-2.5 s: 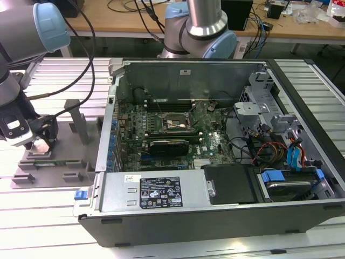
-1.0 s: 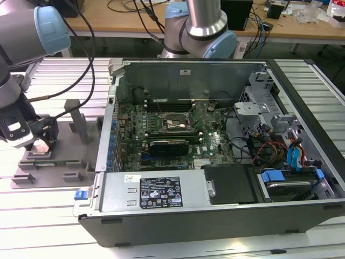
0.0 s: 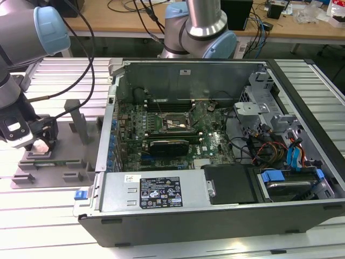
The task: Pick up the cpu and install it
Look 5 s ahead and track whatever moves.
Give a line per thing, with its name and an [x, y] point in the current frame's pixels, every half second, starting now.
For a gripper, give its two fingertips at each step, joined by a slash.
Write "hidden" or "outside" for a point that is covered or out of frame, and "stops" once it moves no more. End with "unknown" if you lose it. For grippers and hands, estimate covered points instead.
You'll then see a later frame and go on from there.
silver square CPU: [40, 147] [40, 147] [40, 147] [40, 146] [38, 144] [34, 140] [30, 135] [27, 130] [24, 126] [21, 122] [19, 118]
gripper: [55, 148]/[35, 150] [56, 148]/[35, 150] [55, 149]/[37, 150] [54, 148]/[37, 150] [53, 146]/[35, 147] [49, 139]/[30, 141] [46, 135]/[27, 136] [44, 132]/[24, 133] [42, 128]/[22, 130] [39, 124]/[19, 125] [37, 121]/[16, 122]

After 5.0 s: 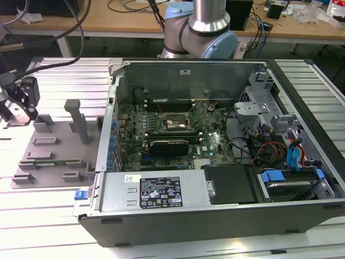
silver square CPU: [19, 118] [16, 113] [13, 109] [10, 104] [8, 100] hidden hidden hidden hidden hidden [1, 68]
gripper: [37, 121]/[16, 122] [37, 120]/[16, 121] [35, 117]/[13, 118] [32, 112]/[10, 113] [27, 105]/[5, 106] [21, 95]/outside [18, 89]/outside [12, 80]/outside [8, 74]/outside [11, 74]/outside [18, 74]/outside

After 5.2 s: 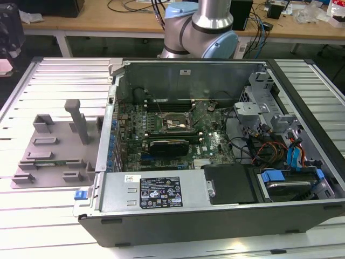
silver square CPU: [1, 68] [12, 68] [24, 68] [38, 68] [52, 68] [61, 68] [73, 68] [82, 68] [96, 68] [109, 67] [119, 67]
gripper: [21, 74]/outside [32, 74]/[7, 75] [45, 73]/[19, 75] [57, 73]/[32, 75] [71, 73]/[46, 75] [80, 73]/[55, 74] [89, 73]/[64, 74] [99, 73]/[75, 74] [110, 73]/[86, 74] [123, 72]/[99, 74] [130, 72]/[106, 74]

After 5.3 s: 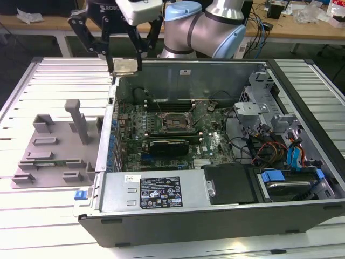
silver square CPU: [125, 67] [140, 67] [151, 68] [158, 71] [165, 73] [171, 76] [175, 80] [178, 84] [181, 88] [182, 91] [182, 94]
gripper: [137, 72]/[113, 74] [147, 72]/[124, 73] [165, 72]/[142, 73] [179, 72]/[156, 73] [181, 75]/[158, 77] [182, 79]/[160, 80] [184, 82]/[162, 84] [189, 87]/[168, 88] [191, 90]/[171, 92] [191, 93]/[171, 94] [192, 95]/[172, 96]

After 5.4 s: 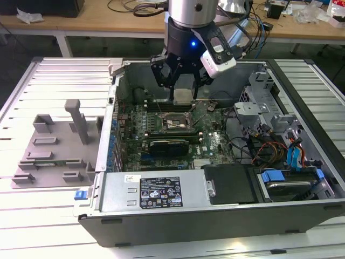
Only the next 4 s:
silver square CPU: [183, 97] [182, 98] [181, 99] [181, 100] [180, 101] [178, 102] [177, 103] stops
gripper: [192, 97]/[173, 98] [192, 101]/[173, 102] [191, 102]/[172, 103] [190, 102]/[172, 103] [188, 101]/[171, 102] [187, 101]/[170, 102] [186, 104]/[169, 105] [184, 105]/[167, 106] [184, 106]/[167, 107]

